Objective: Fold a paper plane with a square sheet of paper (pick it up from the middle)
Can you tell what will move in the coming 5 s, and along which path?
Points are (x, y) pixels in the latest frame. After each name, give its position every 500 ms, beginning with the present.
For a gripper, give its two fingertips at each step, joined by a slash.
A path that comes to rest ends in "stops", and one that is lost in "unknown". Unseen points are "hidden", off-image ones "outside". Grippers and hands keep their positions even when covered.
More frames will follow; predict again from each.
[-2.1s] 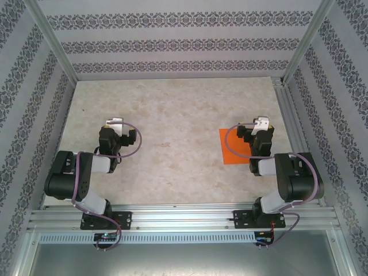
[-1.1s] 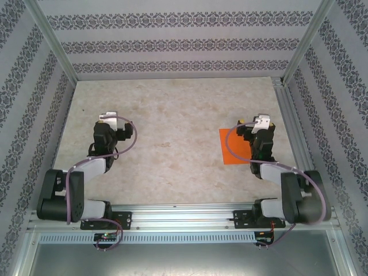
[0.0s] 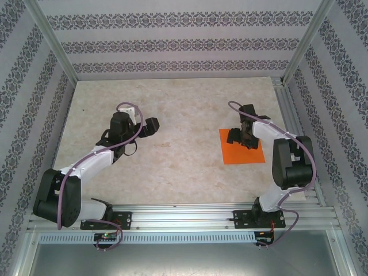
orange square paper sheet: (242, 146) (241, 147) (236, 147) (231, 148) (226, 148) (226, 148) (224, 145) (200, 137) (193, 137) (204, 142) (204, 142)
robot's left gripper: (141, 125)/(157, 122) (141, 126)/(157, 123) (142, 126)/(158, 122) (141, 126)/(157, 122) (142, 126)/(158, 123) (142, 127)/(158, 123) (143, 127)/(159, 123) (142, 128)/(158, 124) (144, 126)/(160, 123) (158, 126)/(174, 124) (165, 129)/(181, 127)
robot's right gripper: (231, 141)/(247, 145) (231, 145)/(244, 147) (210, 150)/(222, 151) (213, 141)/(227, 143) (216, 147)/(232, 149) (218, 148)/(230, 149) (222, 144)/(231, 145) (199, 134)/(208, 136) (191, 133)/(199, 137) (206, 139)/(215, 144) (208, 138)/(213, 141)

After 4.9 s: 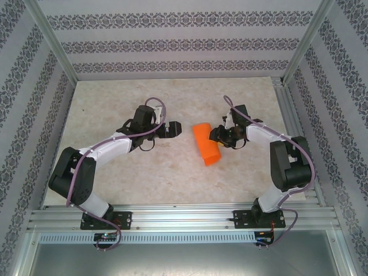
orange square paper sheet: (206, 143) (197, 140) (189, 136) (193, 143) (191, 148) stops
robot's left gripper: (165, 130)/(181, 128) (165, 126)/(180, 124) (160, 121)/(176, 119) (169, 129)/(183, 125) (184, 140)/(191, 136) (183, 134)/(194, 128) (191, 133)/(196, 130) (191, 134)/(191, 134) (186, 141)/(186, 141) (184, 145)/(184, 144) (185, 142)/(185, 142)
robot's right gripper: (209, 140)/(215, 143) (201, 136)/(206, 139) (190, 130)/(194, 134) (197, 138)/(202, 142) (201, 142)/(209, 146) (198, 142)/(206, 145) (197, 142)/(205, 146) (198, 143)/(206, 146) (196, 140)/(204, 144) (195, 139)/(199, 141) (190, 143)/(194, 145)

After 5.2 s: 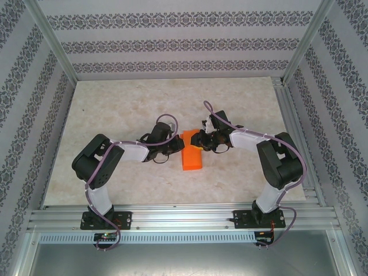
robot's right gripper: (190, 144)/(194, 146) (190, 144)/(194, 146) (190, 146)/(194, 148) (190, 147)/(194, 149) (190, 147)/(194, 149) (191, 149)/(195, 151) (190, 147)/(195, 149) (191, 146)/(195, 148) (192, 144)/(196, 146) (194, 146)/(197, 147) (197, 148)/(200, 150)

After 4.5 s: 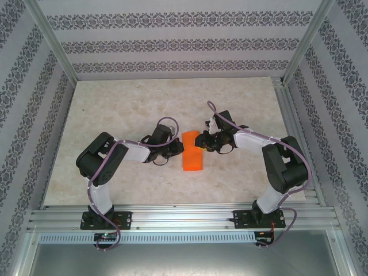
robot's right gripper: (194, 146)/(197, 147) (197, 148)/(200, 149) (199, 150)/(202, 151) (197, 151)/(200, 153) (195, 152)/(198, 154) (195, 158)/(198, 160) (194, 156)/(197, 158) (193, 163)/(195, 165) (192, 161)/(196, 163) (194, 168)/(197, 170) (194, 160)/(197, 162)

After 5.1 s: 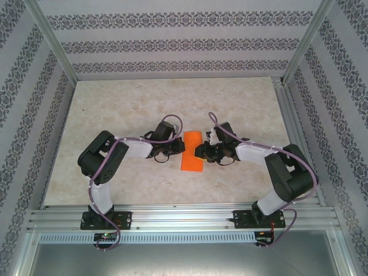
robot's right gripper: (194, 156)/(197, 158) (196, 155)/(200, 157) (196, 144)/(200, 146) (198, 148)/(201, 150) (196, 139)/(199, 141) (197, 137)/(201, 139) (198, 137)/(201, 139) (198, 133)/(202, 135) (200, 135)/(203, 137) (199, 137)/(202, 139) (198, 148)/(201, 150)

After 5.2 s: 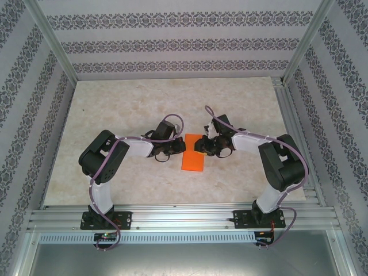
robot's left gripper: (185, 149)/(185, 149) (185, 149)/(185, 149) (185, 149)/(185, 149) (185, 149)/(185, 149) (182, 149)/(183, 149) (181, 146)/(182, 146) (181, 147)/(182, 147) (181, 147)/(182, 146) (181, 146)/(184, 144) (177, 142)/(185, 139) (184, 145)/(188, 144)
robot's right gripper: (194, 150)/(198, 152) (196, 157)/(199, 158) (195, 164)/(198, 166) (194, 168)/(198, 170) (198, 157)/(205, 157) (185, 170)/(194, 160) (185, 172)/(193, 160) (185, 164)/(189, 159) (188, 161)/(188, 161) (193, 157)/(193, 157) (195, 155)/(196, 155)

